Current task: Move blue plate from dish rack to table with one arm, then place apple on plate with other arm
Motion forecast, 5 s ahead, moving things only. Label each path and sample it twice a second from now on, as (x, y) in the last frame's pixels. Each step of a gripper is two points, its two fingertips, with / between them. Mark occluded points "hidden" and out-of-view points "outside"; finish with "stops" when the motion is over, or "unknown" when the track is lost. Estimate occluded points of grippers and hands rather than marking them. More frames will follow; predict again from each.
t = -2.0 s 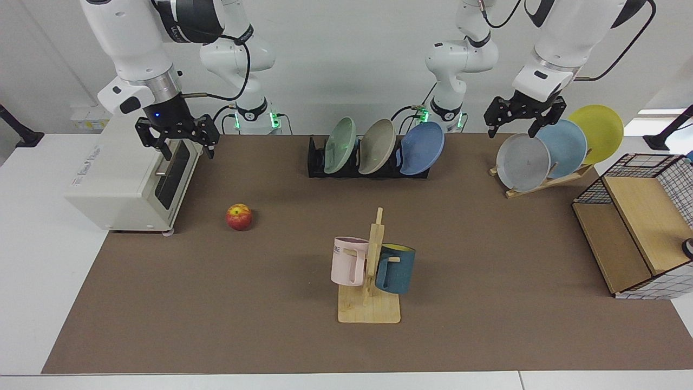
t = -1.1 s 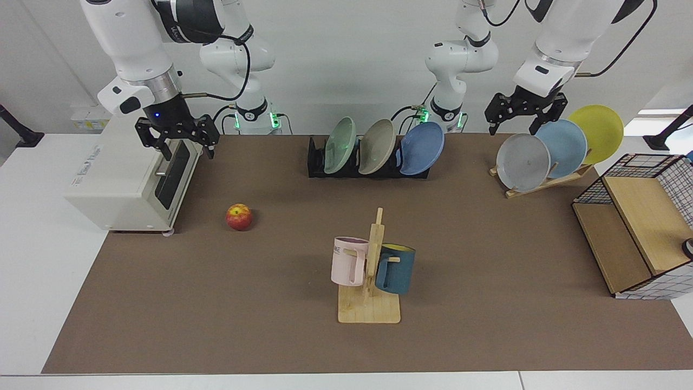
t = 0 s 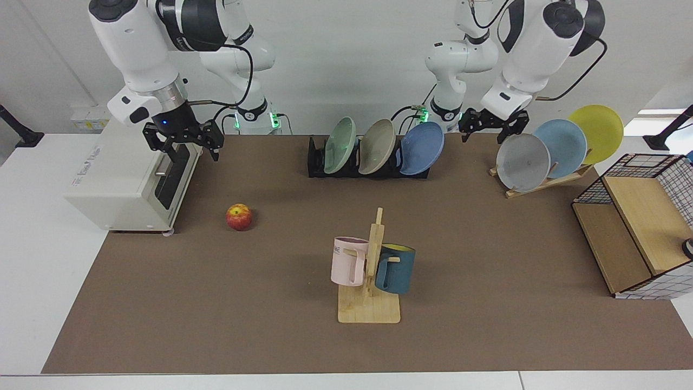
blue plate: (421, 148) (421, 148) (421, 148) (418, 147) (424, 149) (441, 159) (416, 189) (377, 206) (367, 212) (373, 216) (372, 217)
red apple: (239, 217) (239, 217) (239, 217) (239, 217) (239, 217) (238, 217) (225, 199) (213, 171) (216, 170) (235, 173) (279, 181)
robot's left gripper: (462, 143)/(494, 144) (435, 151)/(464, 153) (425, 146)/(451, 148) (430, 147)/(434, 148) (437, 145)/(441, 145) (458, 155)/(462, 155) (435, 190)/(438, 191) (396, 207)/(399, 208) (387, 205)/(399, 209) (392, 199)/(418, 206) (445, 164)/(479, 168)
robot's right gripper: (178, 162)/(216, 160) (208, 186)/(241, 186) (220, 203)/(250, 203) (224, 214)/(253, 215) (225, 220)/(254, 221) (231, 220)/(252, 221) (219, 201)/(242, 202) (207, 173)/(231, 174) (208, 173)/(233, 175) (228, 179)/(253, 179) (270, 185)/(294, 186)

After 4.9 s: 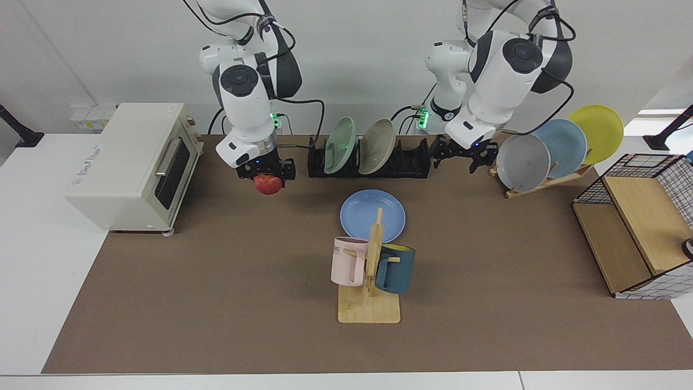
red apple: (267, 182) (321, 179) (354, 189) (371, 197) (372, 202) stops
robot's left gripper: (435, 168)/(468, 172) (484, 149)/(521, 152) (493, 143)/(531, 145) (495, 144)/(532, 143) (501, 144)/(536, 142) (507, 143)/(543, 143) stops
robot's right gripper: (259, 186)/(283, 187) (311, 182)/(334, 185) (352, 191)/(374, 195) (365, 199)/(385, 204) (362, 204)/(381, 210) (359, 203)/(387, 210) (328, 202)/(360, 207) (241, 200)/(276, 201) (172, 174)/(209, 173) (190, 162)/(229, 159) (178, 167)/(217, 165)

